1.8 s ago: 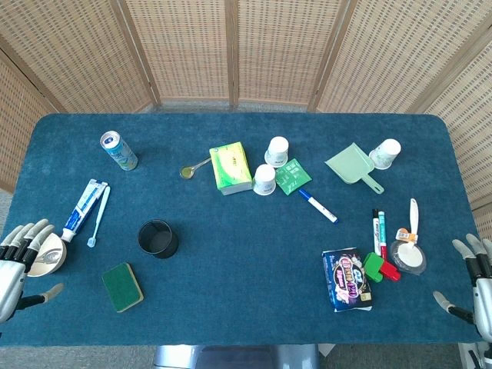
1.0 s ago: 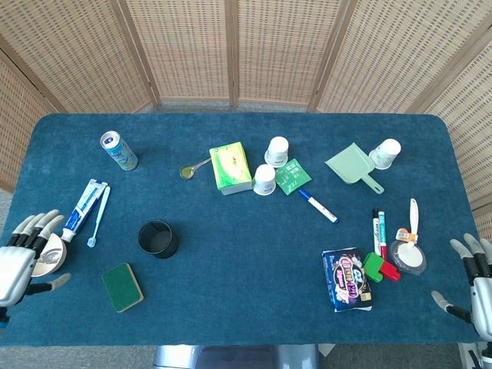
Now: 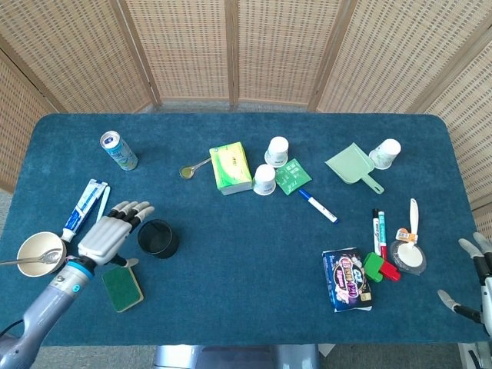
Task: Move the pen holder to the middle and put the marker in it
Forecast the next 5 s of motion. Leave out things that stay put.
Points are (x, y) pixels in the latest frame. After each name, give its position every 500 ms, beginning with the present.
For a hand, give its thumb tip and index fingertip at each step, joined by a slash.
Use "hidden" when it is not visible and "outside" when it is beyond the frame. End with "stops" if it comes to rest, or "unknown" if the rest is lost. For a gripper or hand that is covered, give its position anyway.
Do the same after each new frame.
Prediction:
black cylindrical pen holder: (158, 238) (159, 239) (179, 236) (222, 244) (267, 258) (282, 263) stops
left robot hand: (138, 261)/(153, 208) (154, 256)/(171, 206) (173, 253)/(188, 212) (212, 262)/(234, 226) (256, 277)/(284, 244) (273, 282)/(302, 250) (274, 284)/(306, 247) (252, 274)/(288, 230) (176, 256)/(198, 203) (84, 247)/(85, 189) (51, 273)/(42, 220)
right robot hand: (439, 291)/(460, 240) (446, 290)/(470, 239) (447, 290)/(472, 240) (448, 289)/(472, 240) (453, 288)/(476, 241) (456, 288)/(480, 242) (459, 288)/(483, 243) (459, 288)/(483, 243) (454, 288)/(476, 244) (443, 286)/(462, 242) (420, 270)/(428, 228)

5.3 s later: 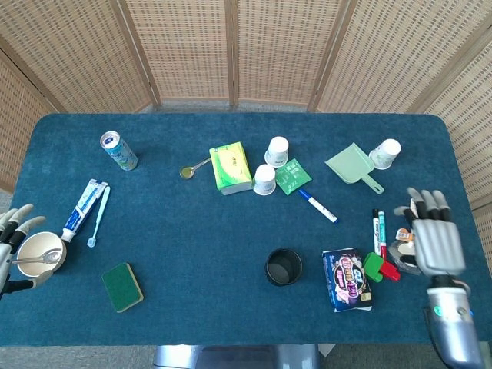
white marker with blue cap: (318, 206) (318, 206) (318, 206) (318, 206) (319, 207) (323, 210) (327, 210) (335, 206) (341, 208) (344, 214) (347, 227)
left robot hand: (52, 272)/(45, 218) (51, 270)/(44, 217) (54, 268)/(47, 216) (56, 270)/(50, 217) (55, 269)/(49, 217) (56, 270)/(50, 218) (56, 271)/(51, 218) (57, 271)/(52, 218) (58, 271)/(53, 218) (58, 271)/(54, 218) (61, 272)/(58, 221)
right robot hand: (398, 248)/(394, 211) (326, 225)/(331, 196) (316, 215)/(321, 193) (311, 214)/(317, 198) (310, 214)/(315, 201) (317, 213)/(321, 204) (321, 211)/(324, 204) (328, 208)/(329, 198) (334, 212)/(333, 201) (337, 220)/(334, 209) (341, 233)/(335, 225)

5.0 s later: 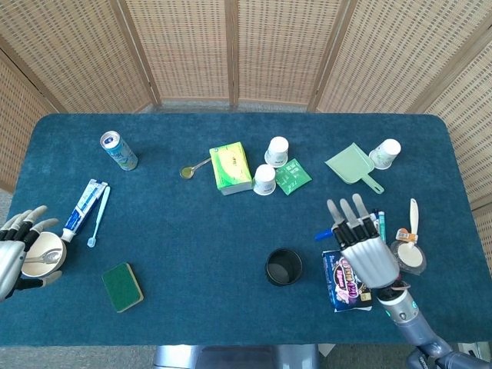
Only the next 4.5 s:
white marker with blue cap: (347, 227) (333, 239) (320, 248) (315, 251) (311, 253) (291, 261) (289, 268) stops
left robot hand: (61, 272)/(58, 221) (62, 273)/(59, 221) (62, 273)/(59, 222) (63, 273)/(59, 222) (61, 271)/(57, 220) (61, 271)/(56, 220) (61, 271)/(57, 220) (58, 273)/(55, 221) (56, 278)/(52, 224) (46, 280)/(41, 228)
right robot hand: (341, 233)/(335, 225) (329, 246)/(321, 241) (317, 254)/(308, 252) (311, 258)/(301, 256) (307, 261)/(298, 258) (309, 264)/(292, 264) (321, 254)/(295, 254) (337, 242)/(311, 222) (380, 215)/(364, 177) (418, 256)/(420, 208)

